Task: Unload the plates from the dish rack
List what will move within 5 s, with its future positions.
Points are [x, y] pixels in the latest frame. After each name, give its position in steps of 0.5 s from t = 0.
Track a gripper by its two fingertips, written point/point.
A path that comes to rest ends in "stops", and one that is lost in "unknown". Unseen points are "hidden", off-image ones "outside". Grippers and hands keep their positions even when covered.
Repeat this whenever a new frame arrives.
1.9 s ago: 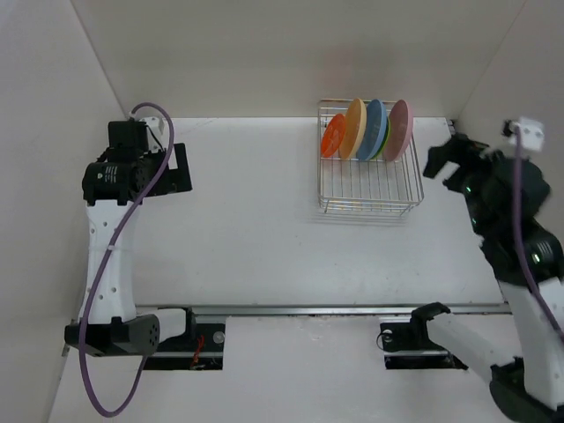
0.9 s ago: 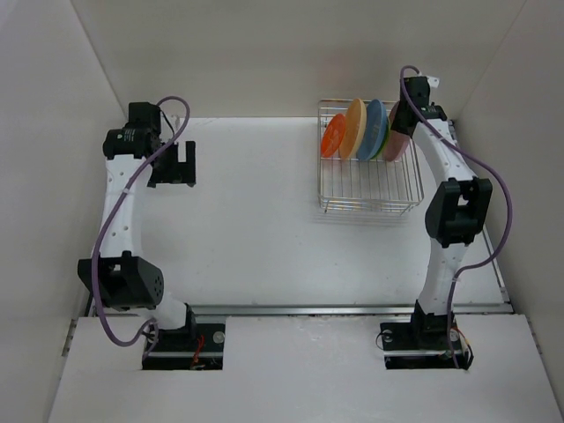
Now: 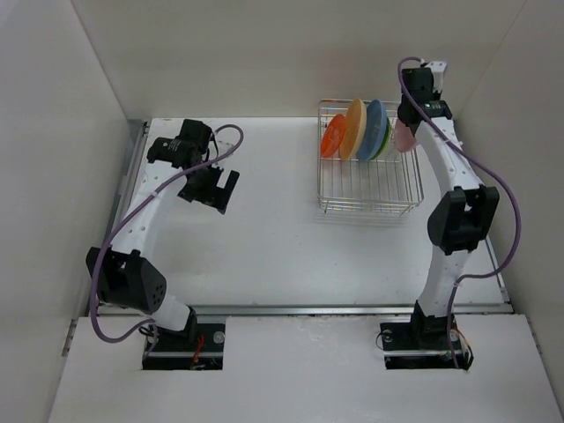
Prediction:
pink plate: [407, 122] [356, 130] [259, 180] [249, 187] [227, 193] [205, 200] [201, 197] [202, 198] stops
small green plate: [378, 137] [378, 137] [378, 137] [378, 137] [378, 137] [378, 137] [378, 137] [380, 137] [414, 98] [349, 132] [277, 199]
robot's left gripper: [193, 200]/[224, 211] [196, 180]/[229, 189] [207, 173]/[239, 177] [225, 192]/[228, 192] [201, 207]/[204, 207] [177, 214]/[192, 209] [163, 210]/[190, 201] [155, 206]/[184, 198] [153, 205]/[182, 198] stops
robot's right gripper: [431, 117]/[433, 118] [415, 87]/[416, 87] [284, 163]/[285, 163] [279, 166]/[279, 166] [312, 139]/[334, 139] [386, 110]/[402, 117] [393, 125]/[407, 132] [385, 145]/[386, 146] [423, 114]/[424, 115] [333, 116]/[334, 116] [289, 209]/[289, 209]

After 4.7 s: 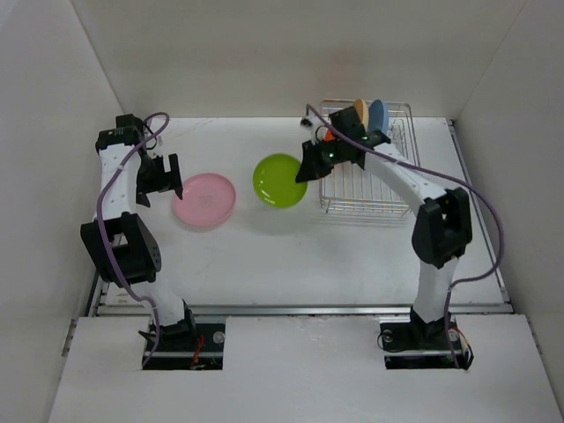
small green plate: [280, 181] [274, 214] [273, 221] stops
blue plate: [374, 130] [374, 130] [376, 130] [379, 130] [380, 130] [394, 108] [394, 80] [261, 130] [199, 174] [206, 186] [205, 198]
robot's left gripper: [151, 205]/[181, 197] [150, 204]/[180, 196] [150, 204]/[180, 196] [151, 203]/[182, 197] [150, 203]/[181, 197] [150, 203]/[181, 197] [156, 194]/[186, 189] [147, 179]/[184, 175] [116, 186]/[155, 177] stops
robot's right gripper: [296, 180]/[297, 180] [288, 215]/[291, 214] [296, 192]/[312, 187] [385, 104]/[406, 109] [392, 126]/[400, 129] [409, 122]/[409, 122] [459, 85]/[459, 85] [293, 127]/[293, 127] [231, 174]/[231, 174] [239, 188]/[239, 188] [225, 195]/[242, 194]

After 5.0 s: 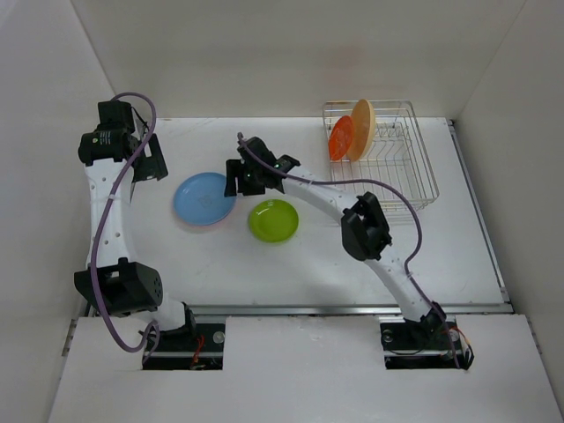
pale yellow plate: [360, 130] [360, 130] [360, 130] [360, 121] [357, 84] [243, 163] [243, 173] [234, 183] [231, 189] [217, 191] [203, 197]
robot's left gripper: [118, 187]/[157, 177] [120, 186]/[159, 177] [121, 186]/[159, 178] [123, 186]/[161, 178] [140, 186]/[177, 179] [174, 187]/[206, 187] [180, 190]/[210, 192] [196, 186]/[218, 198] [204, 192]/[206, 192] [179, 195]/[182, 194] [172, 211]/[192, 203]
robot's right gripper: [227, 194]/[245, 193] [325, 85]/[354, 89] [365, 122]/[383, 125] [380, 123]/[382, 124] [423, 79]/[423, 79] [267, 147]/[267, 147] [264, 154]/[264, 154] [256, 162]/[256, 162] [254, 166]/[254, 166] [247, 162]/[265, 154] [266, 152]/[287, 146]

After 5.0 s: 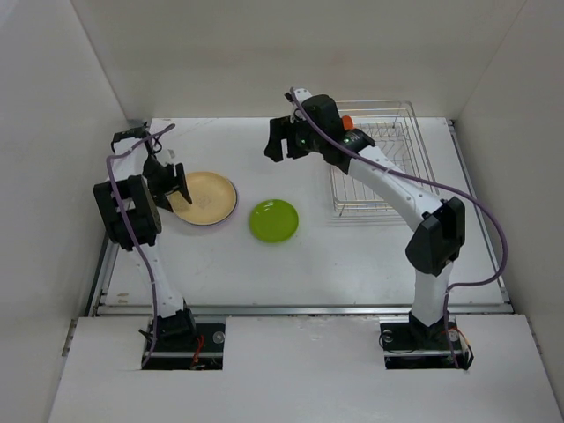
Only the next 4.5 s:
small orange plate: [340, 138] [340, 138] [340, 138] [347, 129] [359, 105] [292, 194] [271, 221] stops
robot's left gripper: [174, 210]/[191, 202] [153, 203]/[180, 197] [144, 198]/[173, 193] [144, 201]/[173, 195] [143, 202]/[173, 196] [143, 201]/[173, 195] [142, 201]/[172, 195] [140, 200]/[171, 194] [118, 196]/[155, 188] [71, 202]/[113, 182]
robot's right gripper: [265, 152]/[286, 146] [341, 107]/[367, 113] [349, 131]/[367, 136] [355, 132]/[355, 132] [391, 91]/[391, 91] [289, 198]/[289, 198] [284, 206]/[296, 202] [281, 210]/[291, 206] [305, 153]/[333, 145] [431, 159]/[470, 174]

